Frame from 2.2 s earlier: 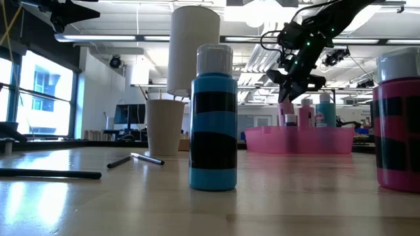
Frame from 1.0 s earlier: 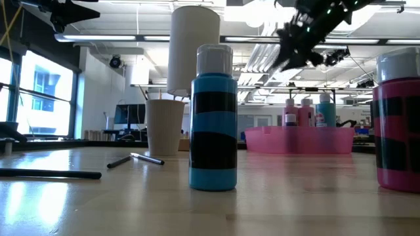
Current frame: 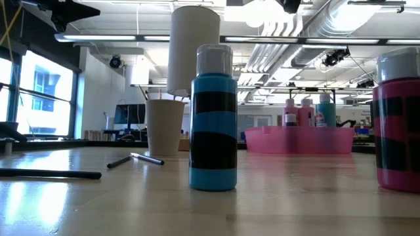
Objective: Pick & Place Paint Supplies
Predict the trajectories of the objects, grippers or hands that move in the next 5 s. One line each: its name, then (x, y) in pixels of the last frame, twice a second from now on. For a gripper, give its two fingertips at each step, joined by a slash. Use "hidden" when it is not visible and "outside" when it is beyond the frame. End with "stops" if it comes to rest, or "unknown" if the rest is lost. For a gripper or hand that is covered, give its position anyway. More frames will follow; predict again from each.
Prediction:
robot's right gripper: outside outside outside outside outside (342, 0)/(342, 1) (361, 3)/(361, 3) (391, 13)/(391, 13) outside outside outside

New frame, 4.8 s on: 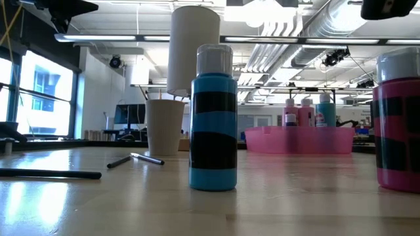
robot's left gripper: (98, 8)/outside (98, 8)/outside (97, 17)/(95, 6) stops
robot's right gripper: outside outside outside/(413, 55) outside/(412, 65) outside/(415, 77) outside/(415, 78) outside outside stops

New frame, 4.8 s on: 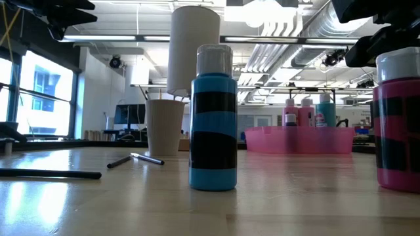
yellow paint bottle with black stripes: hidden hidden hidden hidden (289, 77) (280, 85) (271, 94) (269, 110) (271, 122) (274, 126) (276, 129)
robot's left gripper: (97, 19)/(95, 8) (97, 19)/(95, 8) (96, 23)/(94, 13) (95, 25)/(93, 15) (95, 25)/(93, 15) (96, 30)/(97, 23) (93, 25)/(97, 20) stops
robot's right gripper: outside outside/(419, 95) (389, 72)/(378, 82) (320, 49)/(318, 59) (285, 52)/(287, 59) (272, 61)/(276, 66) (268, 69)/(273, 72) (266, 100)/(271, 102) (267, 111)/(273, 113) (272, 113)/(277, 114) (271, 113)/(277, 114)

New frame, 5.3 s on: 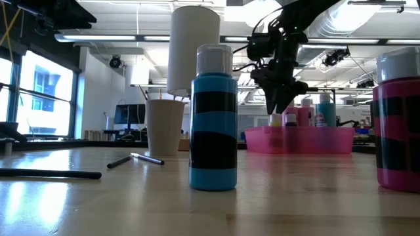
robot's left gripper: (93, 25)/(97, 20) (93, 25)/(97, 20) (93, 25)/(97, 20) (96, 24)/(99, 18) (97, 22)/(100, 16) (99, 15)/(101, 7) (99, 16)/(101, 7) (96, 12)/outside (80, 32)/(72, 21) (62, 81)/(53, 72) (83, 77)/(72, 66)
robot's right gripper: (270, 112)/(278, 115) (269, 104)/(276, 106) (255, 54)/(260, 61) (253, 16)/(254, 26) (251, 23)/(254, 32) (249, 21)/(252, 30) (240, 4)/(242, 14) (238, 2)/(241, 12) (238, 2)/(241, 12) (240, 6)/(242, 16) (240, 7)/(242, 16)

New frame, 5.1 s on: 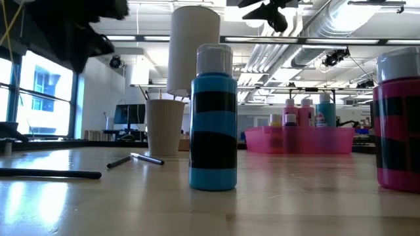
robot's left gripper: (80, 71)/(68, 61) (55, 69)/(36, 62) (40, 64)/(15, 57) (32, 63)/(5, 55) (28, 62)/(1, 52) (5, 62)/outside outside outside outside outside outside

